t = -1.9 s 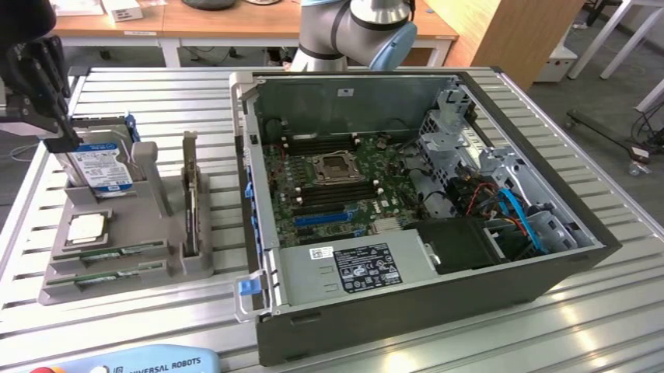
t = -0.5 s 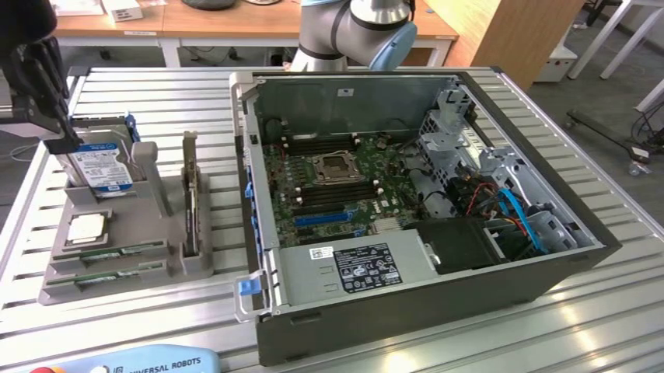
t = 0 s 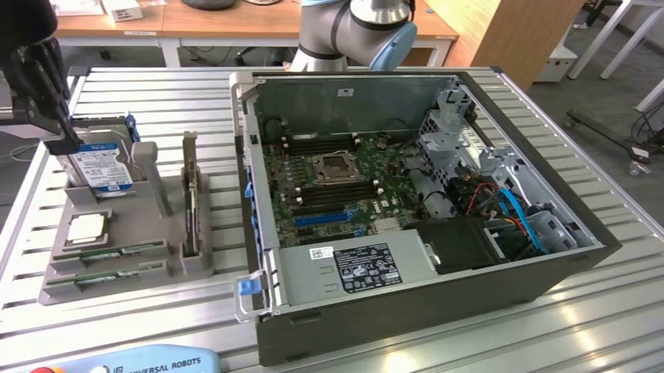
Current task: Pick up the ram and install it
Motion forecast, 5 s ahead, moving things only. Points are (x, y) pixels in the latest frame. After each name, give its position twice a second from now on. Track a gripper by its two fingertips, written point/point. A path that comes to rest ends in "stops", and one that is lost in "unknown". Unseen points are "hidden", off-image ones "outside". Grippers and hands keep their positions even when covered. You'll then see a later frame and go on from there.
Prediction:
gripper: (69, 151)/(69, 151) (69, 152)/(69, 152) (70, 152)/(70, 152) (70, 152)/(70, 152) (70, 152)/(70, 152) (72, 146)/(68, 159) (72, 144)/(67, 161) (72, 144)/(67, 161) (73, 144)/(68, 161) (75, 148)/(70, 165) (78, 153)/(73, 170)

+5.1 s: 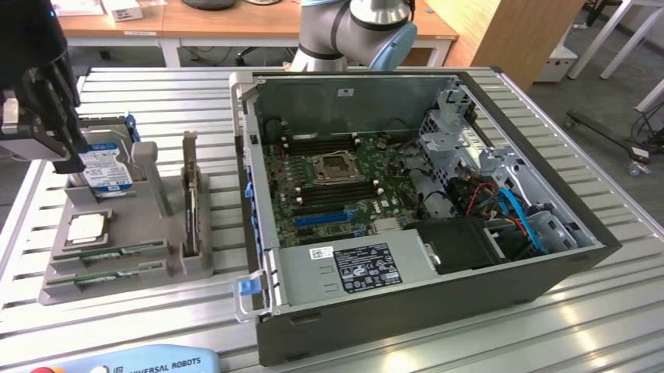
gripper: (78, 154)/(74, 171) (81, 159)/(76, 175) (83, 162)/(79, 179) (85, 166)/(81, 183) (88, 171)/(84, 188) (90, 175)/(86, 192) (92, 178)/(88, 195) (93, 181)/(90, 197) (95, 184)/(92, 201) (97, 187)/(93, 203) (98, 189)/(95, 206)

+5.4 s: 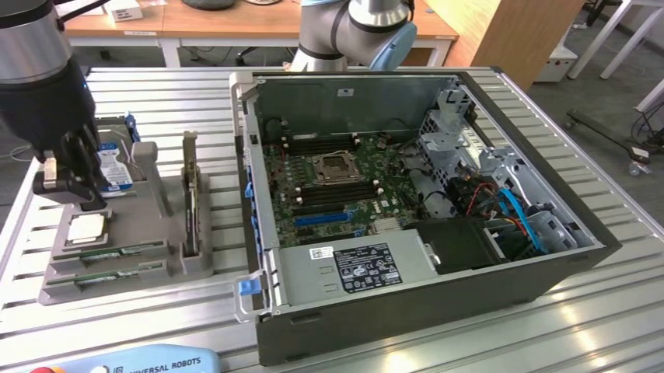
gripper: (99, 191)/(96, 208) (100, 193)/(97, 210) (102, 196)/(99, 213) (104, 201)/(101, 217) (106, 204)/(103, 220) (107, 206)/(104, 222) (108, 209)/(106, 225) (110, 212)/(107, 228) (111, 213)/(108, 229) (111, 215)/(108, 231) (109, 221)/(106, 237)

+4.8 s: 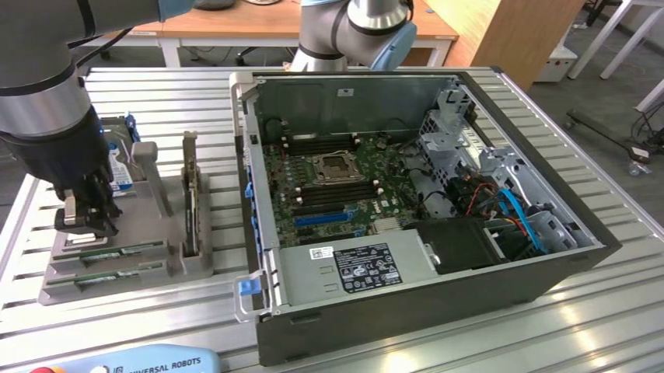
gripper: (110, 218)/(107, 235) (108, 224)/(105, 241) (106, 229)/(103, 246) (105, 233)/(102, 250) (104, 236)/(101, 254) (104, 238)/(101, 256) (104, 238)/(101, 256) (105, 240)/(102, 258) (107, 243)/(104, 260) stops

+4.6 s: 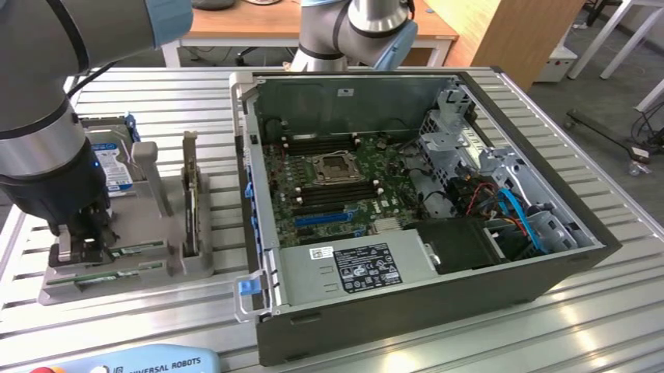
gripper: (107, 244)/(104, 262) (106, 246)/(104, 264) (107, 248)/(104, 265) (108, 250)/(106, 267) (109, 251)/(106, 268) (109, 253)/(106, 271) (109, 254)/(106, 272) (110, 256)/(107, 274) (111, 259)/(109, 276) stops

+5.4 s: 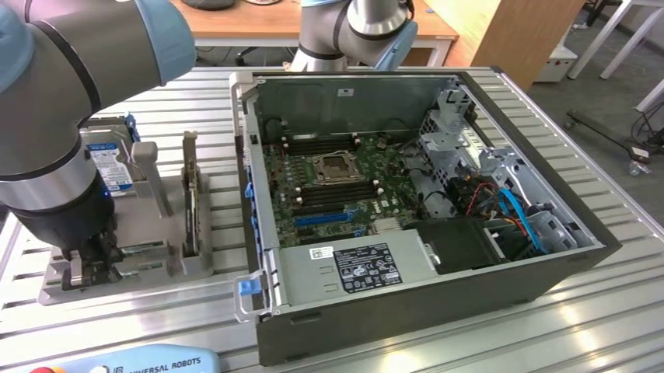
gripper: (114, 263)/(111, 280) (115, 263)/(113, 280) (121, 262)/(118, 280) (124, 262)/(122, 279) stops

